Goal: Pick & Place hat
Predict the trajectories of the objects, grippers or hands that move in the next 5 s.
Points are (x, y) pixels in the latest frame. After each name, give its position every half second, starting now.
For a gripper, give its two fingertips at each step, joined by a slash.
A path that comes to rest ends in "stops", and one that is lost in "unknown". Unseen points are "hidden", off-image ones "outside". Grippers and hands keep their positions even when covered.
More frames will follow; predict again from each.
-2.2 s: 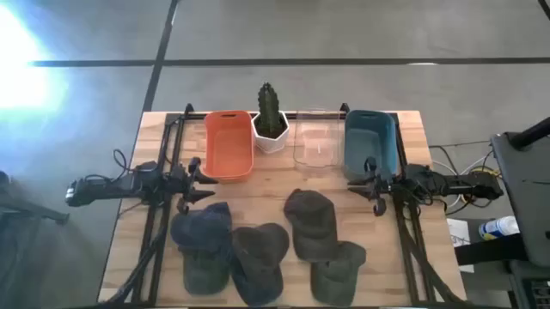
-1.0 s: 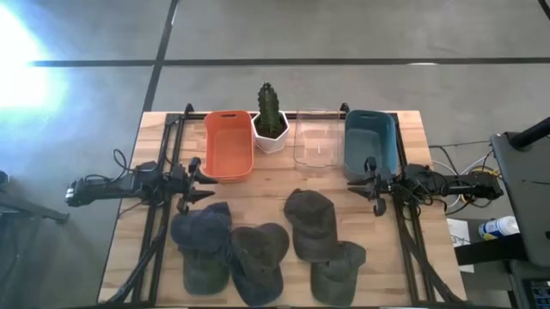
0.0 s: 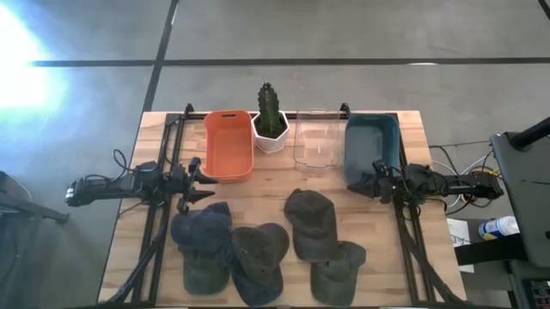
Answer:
black baseball cap: (312, 225) (312, 225) (312, 225) (312, 225) (312, 225) (312, 225) (312, 224) (312, 218) (313, 208) (315, 201) (315, 201)
gray-green baseball cap: (336, 273) (336, 273) (336, 273) (336, 273) (336, 273) (335, 273) (334, 272) (333, 267) (333, 262) stops
robot's right gripper: (348, 188)/(347, 188) (356, 168)/(355, 167) (338, 201)/(338, 200) (342, 242)/(342, 240) (339, 271)/(340, 263) (317, 265)/(316, 258) (313, 265)/(313, 255) (311, 258)/(311, 244) (313, 237)/(315, 227) (315, 230)/(315, 230) (315, 220)/(315, 219)

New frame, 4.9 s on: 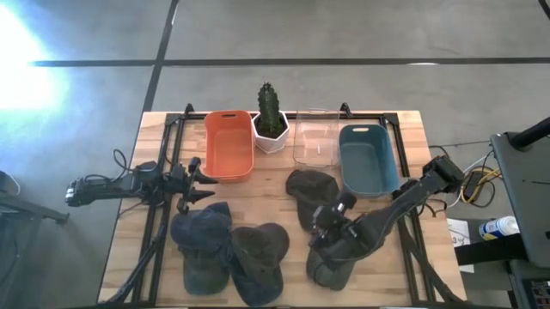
black baseball cap: (315, 201) (315, 201) (316, 200) (317, 198) (318, 194) (320, 189) (320, 192) (319, 193) (319, 193) (316, 194) (313, 195)
gray-green baseball cap: (333, 258) (333, 258) (334, 257) (334, 253) (335, 249) (333, 245) (333, 246) stops
robot's left gripper: (218, 184)/(215, 193) (218, 184)/(215, 193) (218, 184)/(216, 194) (218, 184)/(216, 194) (218, 184)/(216, 194) (218, 184)/(216, 194) (218, 184)/(216, 194) (218, 184)/(216, 194) (215, 180)/(211, 187) (211, 179)/(205, 182) (219, 191)/(214, 193)
robot's right gripper: (316, 212)/(316, 212) (312, 241)/(313, 233) (308, 232)/(309, 219) (309, 227)/(311, 214) (315, 218)/(316, 209) (315, 206)/(315, 206) (323, 203)/(323, 203) (330, 214)/(337, 211) (313, 183)/(322, 181) (307, 192)/(315, 188) (311, 195)/(319, 188)

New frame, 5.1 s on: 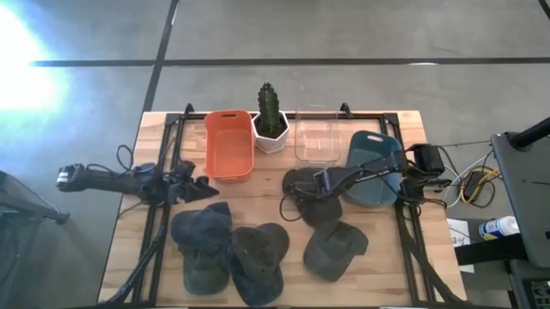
black baseball cap: (312, 196) (299, 211) (297, 216) (297, 216) (297, 216) (297, 216) (294, 213) (292, 209) (296, 202) (301, 194) (307, 182)
gray-green baseball cap: (333, 250) (333, 262) (333, 265) (333, 265) (333, 265) (333, 265) (331, 260) (328, 254) stops
robot's left gripper: (220, 195)/(216, 197) (228, 201)/(224, 204) (257, 210)/(256, 213) (290, 222)/(292, 229) (285, 230)/(287, 238) (286, 228)/(288, 237) (286, 238)/(288, 247) (287, 238)/(289, 247) (290, 242)/(292, 251) (292, 243)/(294, 252) (293, 221)/(295, 231)
robot's right gripper: (310, 200)/(317, 193) (294, 215)/(300, 208) (295, 221)/(298, 212) (316, 245)/(321, 236) (314, 254)/(322, 250) (314, 244)/(324, 243) (314, 237)/(323, 237) (299, 225)/(308, 221) (297, 216)/(305, 214) (304, 212)/(304, 212) (317, 197)/(318, 197)

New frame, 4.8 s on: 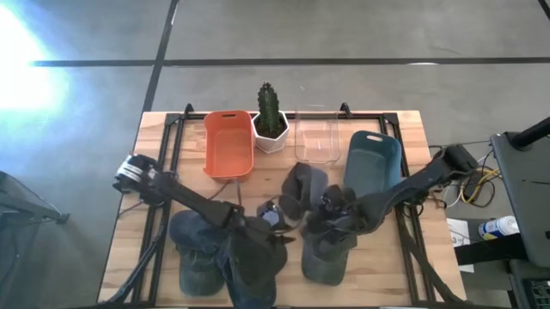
black baseball cap: (304, 190) (311, 170) (347, 137) (355, 141) (357, 147) (352, 139) (372, 134) (380, 157) (371, 169) stops
robot's left gripper: (294, 229)/(296, 238) (291, 217)/(293, 227) (288, 217)/(290, 228) (287, 214)/(289, 224) stops
robot's right gripper: (314, 203)/(315, 203) (326, 186)/(327, 186) (362, 156)/(362, 155) (369, 158)/(370, 158) (365, 168)/(365, 168) (356, 150)/(357, 150) (385, 141)/(385, 141) (392, 162)/(393, 162) (373, 167)/(374, 167) (379, 174)/(380, 174) (385, 176)/(394, 175)

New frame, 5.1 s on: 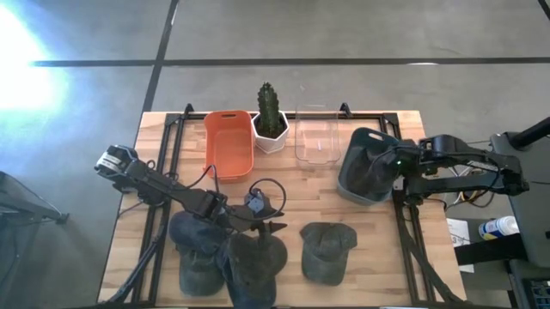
gray-green baseball cap: (327, 252) (327, 252) (327, 252) (327, 252) (326, 252) (320, 252) (314, 252) (315, 249) (328, 228) (346, 186) (344, 152)
robot's left gripper: (284, 214)/(287, 224) (289, 217)/(291, 227) (293, 214)/(294, 224) (295, 230)/(291, 241) (313, 232)/(309, 243) (315, 230)/(311, 239) (306, 245)/(302, 254) (307, 250)/(304, 259) (317, 236)/(314, 247) (303, 209)/(303, 222) (285, 217)/(286, 228)
robot's right gripper: (387, 174)/(398, 173) (369, 187)/(378, 185) (346, 241)/(355, 240) (336, 291)/(346, 289) (320, 301)/(329, 299) (317, 284)/(326, 283) (323, 267)/(332, 266) (321, 260)/(327, 259) (338, 246)/(338, 246) (362, 197)/(362, 197) (356, 167)/(356, 167)

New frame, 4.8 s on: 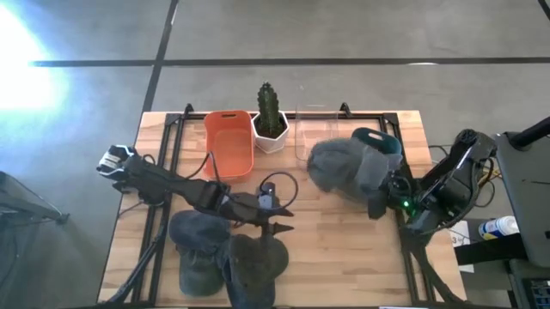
gray-green baseball cap: (347, 168) (339, 128) (329, 135) (318, 141) stops
robot's left gripper: (293, 215)/(293, 226) (275, 214)/(278, 223) (267, 219)/(269, 229) (259, 225)/(262, 234) (258, 223)/(261, 233) (250, 219)/(253, 228) (229, 238)/(229, 248) (232, 261)/(232, 271) (237, 259)/(238, 269) (235, 261)/(236, 271) (240, 260)/(241, 270)
robot's right gripper: (362, 185)/(362, 185) (346, 146)/(346, 146) (328, 139)/(328, 139) (320, 150)/(321, 150) (328, 142)/(332, 142) (342, 153)/(349, 150) (310, 213)/(315, 208) (281, 250)/(286, 245) (285, 266)/(291, 261) (279, 257)/(285, 253) (263, 255)/(266, 252)

